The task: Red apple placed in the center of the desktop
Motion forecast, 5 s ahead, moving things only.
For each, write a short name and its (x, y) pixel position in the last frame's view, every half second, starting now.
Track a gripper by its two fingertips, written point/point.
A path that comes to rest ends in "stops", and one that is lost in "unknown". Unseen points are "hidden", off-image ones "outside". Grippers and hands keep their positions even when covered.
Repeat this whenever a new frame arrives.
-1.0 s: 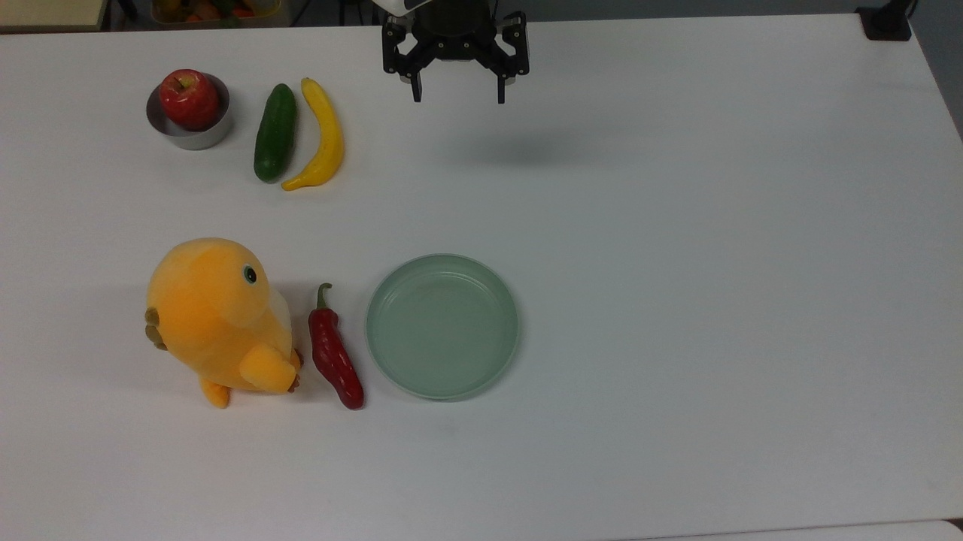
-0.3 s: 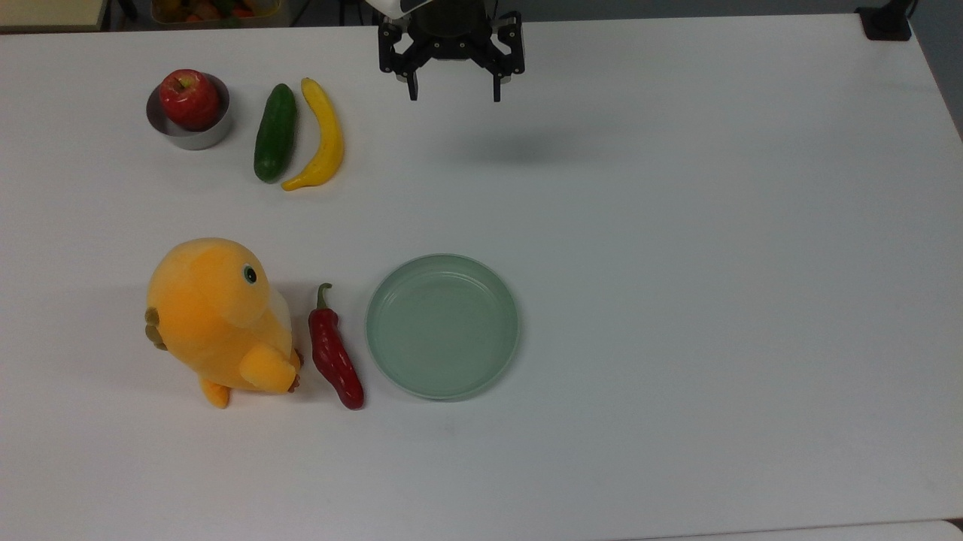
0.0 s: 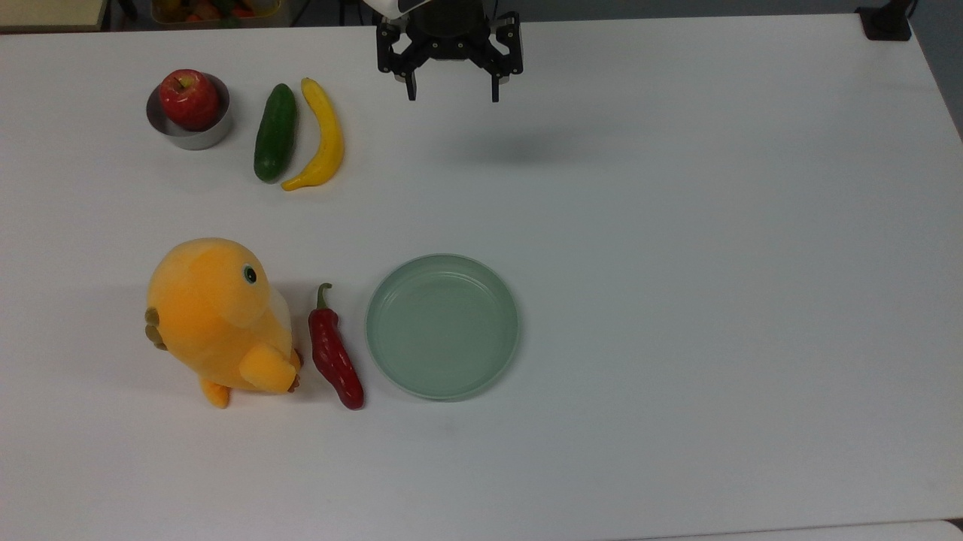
gripper: (416, 94)/(492, 94) (415, 94)/(491, 95) (386, 93)/(461, 97) (257, 46)/(328, 61) (180, 21)/(239, 45) (146, 13)/(197, 40) (144, 50)/(195, 78) (153, 71)/(205, 98) (163, 87)/(208, 109) (164, 90)/(204, 110) (153, 88)/(196, 108)

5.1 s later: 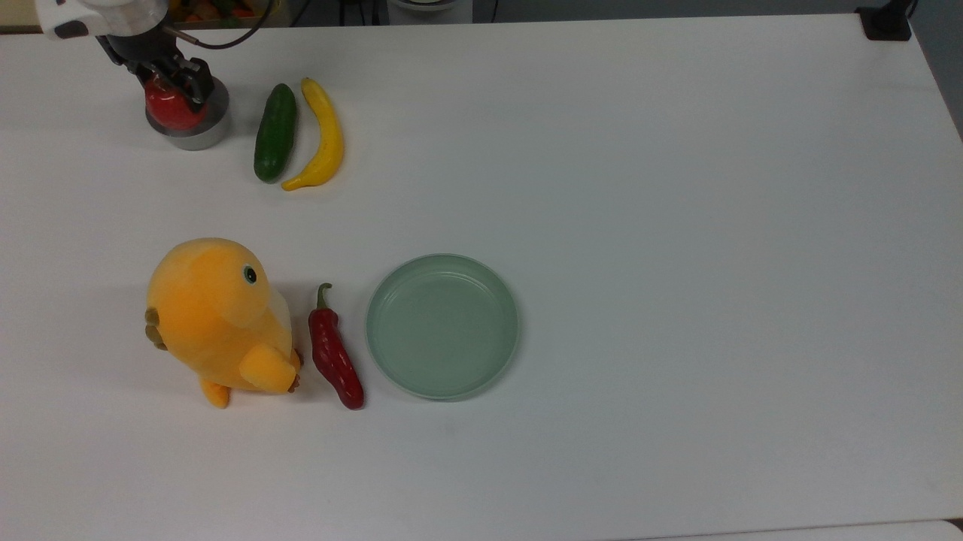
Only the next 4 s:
red apple: (174, 99) (231, 116) (361, 148) (414, 172) (432, 185) (435, 197) stops
gripper: (154, 87)/(198, 107) (207, 107)/(259, 124) (335, 142)/(389, 152) (392, 168)/(442, 172) (409, 176)/(458, 179) (414, 192)/(462, 196) (406, 188)/(470, 194) (404, 188)/(469, 195) (403, 150)/(475, 159)

